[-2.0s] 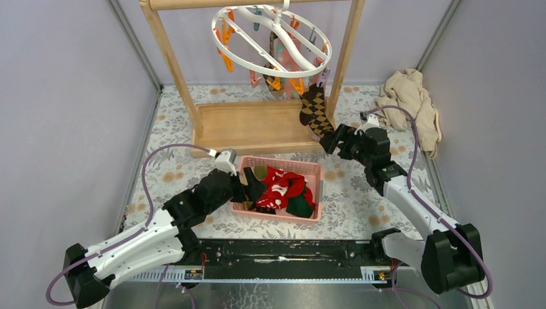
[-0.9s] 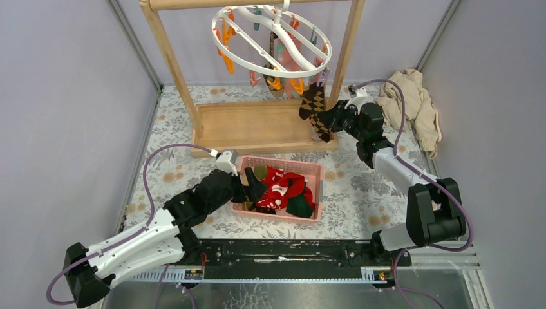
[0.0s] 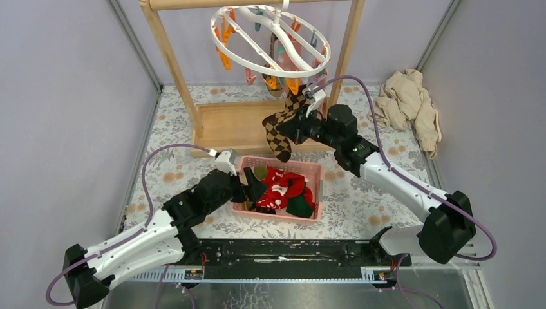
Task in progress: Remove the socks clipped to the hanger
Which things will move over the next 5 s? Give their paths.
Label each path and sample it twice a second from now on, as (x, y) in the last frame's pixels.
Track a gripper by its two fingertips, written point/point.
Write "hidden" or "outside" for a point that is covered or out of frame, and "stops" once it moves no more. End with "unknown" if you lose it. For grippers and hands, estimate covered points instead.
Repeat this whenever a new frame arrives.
dark brown argyle sock: (282, 125) (241, 132) (220, 122) (251, 116) (270, 122) (279, 122) (289, 123) (293, 122) (293, 124) (270, 130) (231, 133)
tan and brown argyle sock: (274, 68) (283, 68) (322, 65) (321, 65) (305, 68) (301, 66) (296, 65) (293, 64) (292, 64) (298, 58) (323, 85)
pink dotted sock: (292, 65) (299, 95) (273, 101) (273, 102) (284, 106) (291, 103) (297, 100) (299, 99) (295, 101) (270, 105) (235, 105)
pink dotted sock: (287, 55) (299, 64) (317, 77) (317, 80) (312, 80) (311, 76) (309, 72) (308, 69) (306, 67) (305, 72) (315, 101)
robot's right gripper: (277, 126)/(277, 126) (228, 134)/(228, 134) (202, 128)/(202, 128) (223, 147)/(234, 134) (265, 151)/(277, 136) (309, 125)/(320, 121) (307, 111)/(315, 109) (298, 109)/(306, 107) (294, 103)/(295, 103) (265, 115)/(266, 114) (221, 115)/(221, 115)

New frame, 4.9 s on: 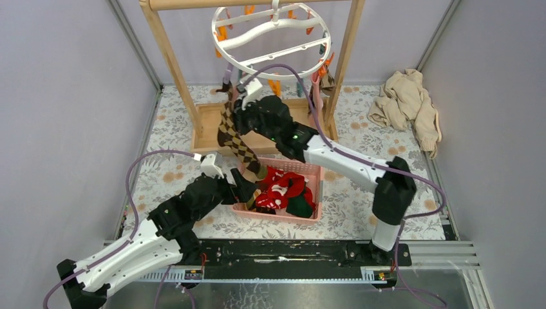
white round clip hanger: (272, 38) (267, 37) (265, 37) (266, 37) (263, 37) (261, 37) (260, 37) (259, 38) (261, 37) (269, 37) (271, 37)
dark brown argyle sock: (235, 135) (203, 122) (211, 118) (242, 84) (237, 115) (239, 123) (243, 125) (245, 124) (245, 123) (254, 126) (241, 108)
tan and brown argyle sock: (325, 84) (311, 93) (311, 91) (317, 82) (316, 76) (315, 73) (314, 70) (313, 69) (313, 71) (328, 64) (327, 83)
pink dotted sock: (238, 104) (213, 109) (232, 104) (248, 109) (256, 118) (260, 120) (263, 120) (264, 120) (263, 120) (271, 119) (255, 119)
pink dotted sock: (317, 101) (303, 107) (301, 106) (304, 103) (305, 105) (305, 104) (306, 104) (306, 103) (304, 104) (312, 107) (292, 113)
robot's right gripper: (226, 116)/(227, 116) (199, 108)/(199, 108) (207, 126)/(216, 120) (231, 140)/(245, 128) (296, 120)/(312, 114) (304, 120)/(317, 119) (300, 113)/(313, 111) (303, 107)/(310, 106) (303, 108)/(303, 108) (311, 107)/(311, 107) (281, 135)/(281, 135)

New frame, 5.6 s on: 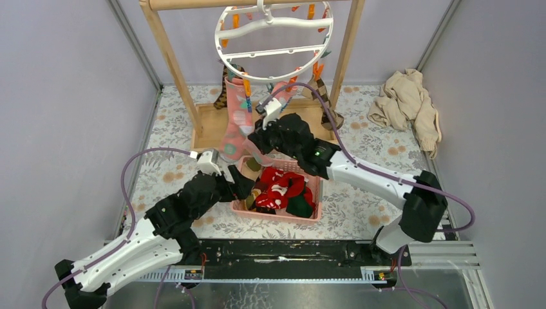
dark brown argyle sock: (225, 88) (230, 80) (233, 74) (232, 76) (223, 93) (224, 99) (226, 109) stops
tan and brown argyle sock: (326, 104) (309, 107) (293, 111) (285, 113) (298, 106) (308, 95) (317, 89) (307, 92) (308, 92) (309, 92) (321, 87)
pink dotted sock: (237, 119) (235, 113) (233, 106) (232, 103) (234, 111) (236, 117) (242, 119) stops
pink dotted sock: (270, 121) (264, 123) (258, 124) (259, 124) (276, 121) (290, 119) (304, 115) stops
robot's right gripper: (249, 136)/(249, 136) (225, 130)/(225, 129) (217, 128)/(217, 128) (231, 150)/(239, 142) (255, 160)/(266, 149) (294, 138)/(310, 131) (320, 119)/(332, 119) (316, 111)/(327, 111) (311, 102)/(323, 102) (312, 95)/(317, 94) (323, 91)/(324, 91)

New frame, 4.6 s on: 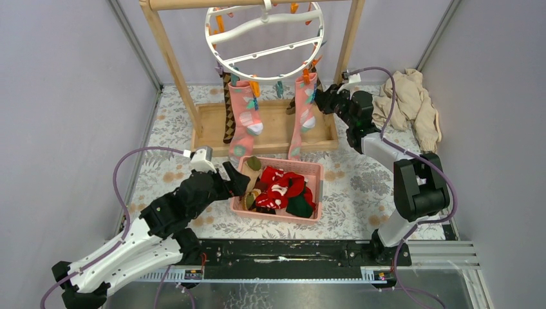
dark brown argyle sock: (229, 109) (229, 108) (229, 104) (227, 93) (235, 69) (238, 66) stops
tan and brown argyle sock: (309, 92) (322, 87) (323, 97) (300, 116) (270, 126) (261, 133) (259, 137) (259, 139) stops
pink dotted sock: (245, 119) (245, 119) (244, 118) (240, 114) (236, 103) (232, 88) (236, 94) stops
pink dotted sock: (303, 114) (303, 114) (300, 116) (282, 118) (257, 121) (247, 122) (259, 114) (255, 115) stops
robot's left gripper: (228, 181)/(249, 178) (232, 181)/(253, 178) (238, 171)/(258, 169) (235, 169)/(255, 168) (225, 171)/(245, 169) (225, 170)/(246, 168) (240, 164)/(260, 164) (243, 158)/(264, 161) (255, 156)/(257, 157) (254, 157)/(254, 157) (236, 159)/(257, 165)
robot's right gripper: (314, 94)/(316, 94) (326, 89)/(326, 89) (330, 104)/(330, 104) (296, 126)/(297, 125) (242, 130)/(242, 130) (244, 138)/(244, 137) (248, 141)/(248, 141) (248, 145)/(248, 145) (249, 147)/(249, 147) stops

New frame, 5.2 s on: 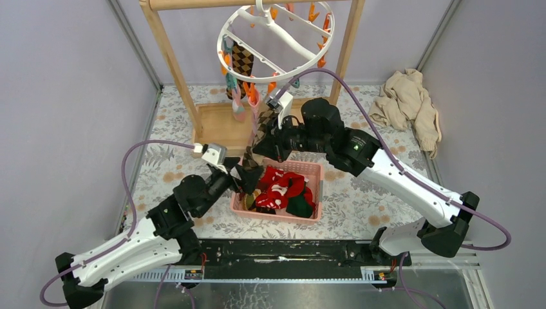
robot's left gripper: (242, 159)/(263, 169) (254, 157)/(274, 170) (260, 159)/(279, 172) (267, 163)/(269, 164) (265, 163)/(266, 164) (261, 159)/(263, 160) (257, 156)/(259, 157) (253, 159)/(254, 160) stops
robot's right gripper: (254, 149)/(254, 149) (256, 148)/(256, 148) (254, 147)/(254, 147) (253, 148)/(253, 148) (255, 159)/(263, 150) (273, 162)/(291, 147) (284, 167)/(303, 155) (294, 124)/(310, 118) (279, 99)/(291, 92) (280, 86)/(287, 80) (278, 92)/(284, 85)

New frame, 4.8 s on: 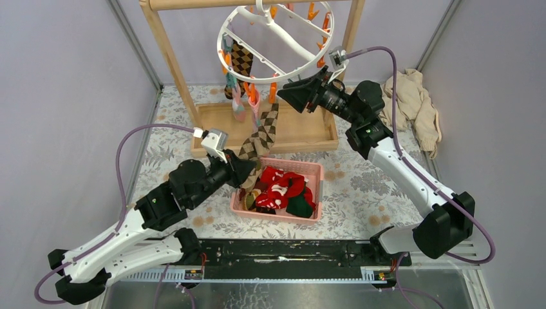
dark brown argyle sock: (239, 67) (239, 67) (237, 67) (234, 67) (233, 68) (233, 70) (238, 69) (239, 68) (237, 68) (233, 69) (227, 73)
tan and brown argyle sock: (259, 142) (261, 143) (261, 143) (260, 143) (261, 143) (262, 143) (263, 143) (264, 145) (266, 150) (261, 163) (249, 191)
robot's left gripper: (254, 161)/(256, 162) (257, 162)/(259, 162) (258, 162)/(260, 163) (259, 161)/(261, 162) (259, 162)/(261, 162) (259, 162)/(261, 162) (259, 162)/(261, 163) (262, 165)/(264, 166) (265, 168)/(267, 169) (266, 170)/(268, 171) (272, 173)/(274, 174)
robot's right gripper: (278, 91)/(284, 85) (275, 93)/(282, 86) (272, 92)/(278, 86) (272, 86)/(272, 85) (270, 88)/(274, 82) (273, 92)/(279, 86) (277, 95)/(283, 88) (272, 97)/(278, 91) (270, 88)/(276, 82) (272, 85)/(272, 84) (272, 100)/(279, 93)

